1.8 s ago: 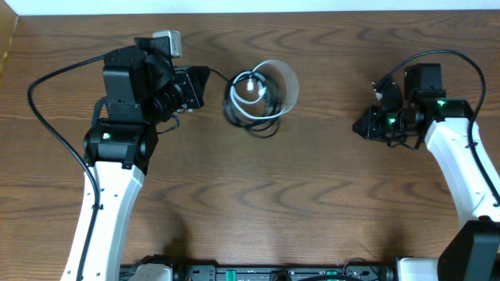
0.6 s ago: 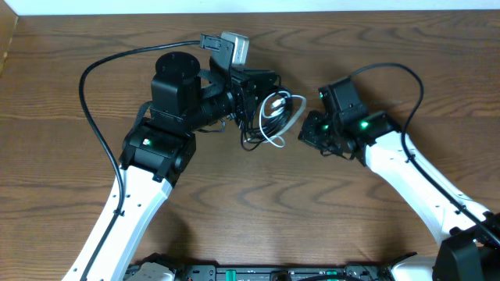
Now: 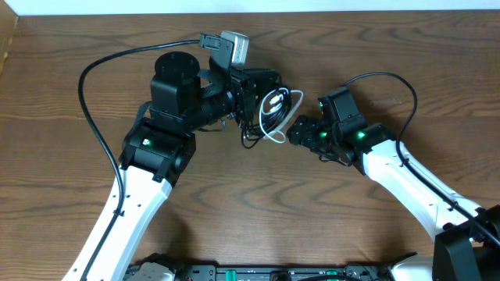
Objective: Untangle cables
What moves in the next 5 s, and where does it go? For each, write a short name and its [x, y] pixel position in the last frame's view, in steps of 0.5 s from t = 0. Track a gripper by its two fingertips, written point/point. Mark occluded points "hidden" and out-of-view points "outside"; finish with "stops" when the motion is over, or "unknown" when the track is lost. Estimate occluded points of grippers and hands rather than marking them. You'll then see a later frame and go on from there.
black cable: [266, 116] [272, 108] [273, 109] [273, 110] [274, 112] [274, 112] [307, 123] [321, 122] [322, 125] [331, 133] [342, 142]
white cable: [279, 112] [280, 108] [282, 108] [285, 107] [287, 107] [291, 109] [332, 127] [346, 124] [347, 122] [354, 129] [362, 137]
robot's left gripper: [274, 73]/[275, 73] [273, 73]/[275, 73] [274, 71]/[275, 72] [270, 69]/[272, 69] [268, 68]/[270, 69] [268, 67]/[270, 68] [219, 44]/[221, 44] [196, 51]/[198, 51] [240, 75]/[243, 75] [285, 102]/[288, 102] [311, 129]/[315, 130]
robot's right gripper: [288, 132]/[312, 144] [273, 133]/[299, 136] [285, 132]/[314, 136] [289, 121]/[320, 126] [287, 110]/[316, 115] [300, 125]/[300, 125] [368, 147]/[368, 147] [374, 147]/[374, 147] [372, 119]/[372, 119] [385, 121]/[385, 121] [384, 122]/[384, 122]

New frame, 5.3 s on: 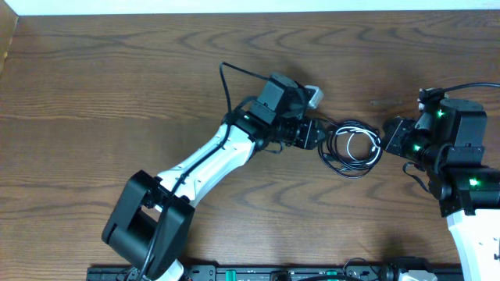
black cable: [348, 147] [349, 147] [350, 147] [350, 147] [350, 148] [352, 148] [338, 142] [324, 135] [309, 129] [286, 121] [263, 113]
white cable: [366, 141] [366, 142] [366, 143] [366, 144] [366, 144] [368, 145] [360, 142] [352, 138] [345, 135] [330, 136] [315, 137]
robot's left gripper: [320, 133]/[330, 137] [324, 142]/[336, 146] [327, 142]/[339, 145] [329, 141]/[341, 144] [327, 144]/[339, 147] [334, 148]/[347, 152] [342, 151]/[343, 152] [326, 146]/[327, 147] [294, 114]/[295, 114] [263, 80]/[265, 80] [231, 72]/[232, 72]
robot's right gripper: [385, 124]/[385, 124] [385, 128]/[385, 128] [384, 131]/[384, 131] [384, 133]/[384, 133] [384, 133]/[384, 133] [384, 133]/[384, 133] [384, 135]/[384, 135] [386, 137]/[386, 137] [396, 139]/[396, 139] [386, 149]/[386, 149] [386, 160]/[386, 160]

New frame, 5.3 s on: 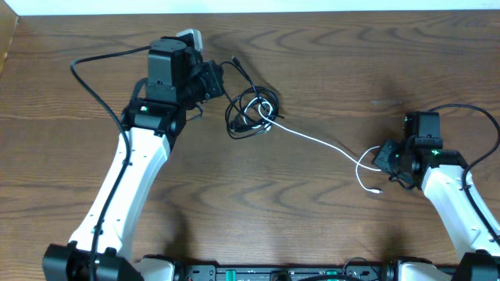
black cable: [249, 108] [249, 108] [249, 111] [245, 116] [252, 116] [258, 117] [257, 116] [260, 117] [261, 118] stops
white cable: [306, 138] [303, 137] [300, 139] [296, 144] [297, 144] [298, 144] [297, 145] [297, 145] [295, 145] [288, 142] [282, 141]
robot's left gripper: [219, 69]/[220, 69] [219, 66]/[220, 66] [219, 66]/[221, 66] [222, 75]/[223, 75] [225, 76]/[226, 76] [244, 78]/[245, 78] [247, 75]/[249, 75] [251, 77]/[252, 77] [252, 78]/[253, 78] stops
robot's right gripper: [385, 161]/[385, 161] [383, 161]/[383, 161] [376, 162]/[376, 162] [368, 160]/[368, 160] [360, 156]/[360, 156] [355, 154]/[355, 154] [355, 156]/[355, 156] [354, 157]/[354, 157] [355, 156]/[355, 156] [355, 144]/[355, 144] [338, 117]/[357, 124]

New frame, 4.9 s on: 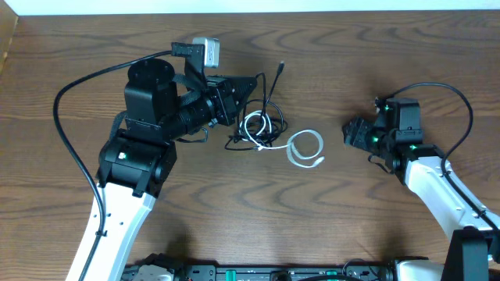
black cable: [260, 119] [274, 130] [273, 137] [263, 153] [254, 164] [253, 163] [253, 163] [271, 149] [294, 132] [307, 122] [303, 124]
white cable: [283, 140] [278, 144] [277, 157] [274, 173] [273, 186] [273, 186] [273, 186] [279, 175] [288, 162] [293, 154] [291, 155]
robot's left gripper: [254, 80]/[255, 80] [274, 83]/[276, 84] [280, 86]/[281, 87] [278, 84]/[279, 84] [278, 79]/[279, 80] [258, 85]/[266, 86] [252, 88]/[262, 90] [251, 92]/[261, 94] [249, 104]/[263, 106] [276, 126]/[288, 128] [280, 122]/[291, 125]
robot's right gripper: [343, 124]/[363, 132] [301, 121]/[316, 120] [287, 124]/[301, 123] [280, 128]/[292, 125] [275, 140]/[286, 137] [272, 160]/[285, 159] [262, 171]/[278, 171] [261, 165]/[261, 165] [315, 125]/[315, 125] [317, 125]/[317, 125] [311, 128]/[311, 128]

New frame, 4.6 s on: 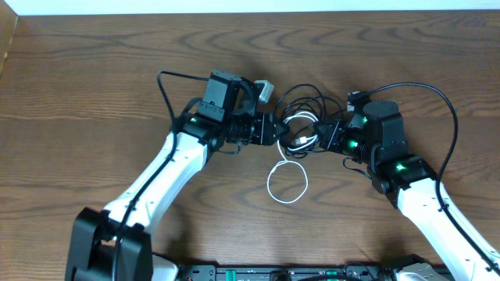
black cable: [307, 122] [301, 125] [303, 131] [308, 139] [312, 144] [314, 146] [316, 148] [325, 150] [327, 153] [315, 157] [280, 167]
white cable: [293, 154] [291, 155] [291, 157] [294, 159] [290, 155] [276, 141] [262, 127] [252, 123] [249, 125] [244, 127] [230, 136]
robot's left gripper: [277, 128]/[289, 130] [279, 121]/[291, 124] [276, 119]/[289, 123] [295, 135]/[296, 135] [297, 133]/[298, 133] [274, 110]/[275, 111] [237, 102]/[238, 102] [194, 92]/[196, 92] [180, 91]/[182, 91] stops
robot's right gripper: [316, 126]/[316, 126] [310, 128]/[310, 128] [310, 126]/[310, 126] [315, 129]/[315, 129] [343, 150]/[343, 150] [372, 157]/[372, 157] [383, 163]/[383, 163] [395, 168]/[395, 168] [396, 164]/[396, 164] [394, 164]/[394, 164] [360, 140]/[377, 149]

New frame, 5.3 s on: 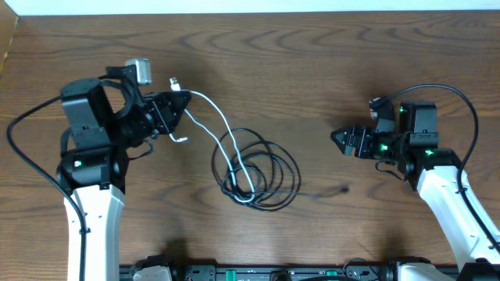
black cable: [259, 173] [257, 168] [256, 163] [256, 158] [256, 152] [258, 147] [268, 142] [278, 138] [287, 138] [294, 140] [295, 140]
white cable: [221, 142] [227, 130] [234, 121] [241, 115] [248, 109] [258, 99] [289, 124] [332, 141] [367, 143] [373, 155] [373, 158]
robot's left gripper: [189, 94]/[190, 94] [211, 76]/[212, 76] [216, 60]/[217, 60] [250, 67]/[251, 68] [257, 69]/[258, 69] [247, 78]/[259, 81] [245, 88]/[258, 88] [244, 98]/[257, 100] [244, 117]/[256, 119] [264, 136]/[276, 140] [270, 135]/[280, 138]
robot's right gripper: [332, 134]/[355, 138] [304, 147]/[320, 143] [266, 157]/[278, 147] [251, 143]/[264, 132] [247, 137]/[247, 137] [253, 132]/[253, 132] [315, 112]/[315, 112] [375, 123]/[375, 123] [454, 114]/[454, 114] [446, 115]/[446, 115] [439, 120]/[439, 120]

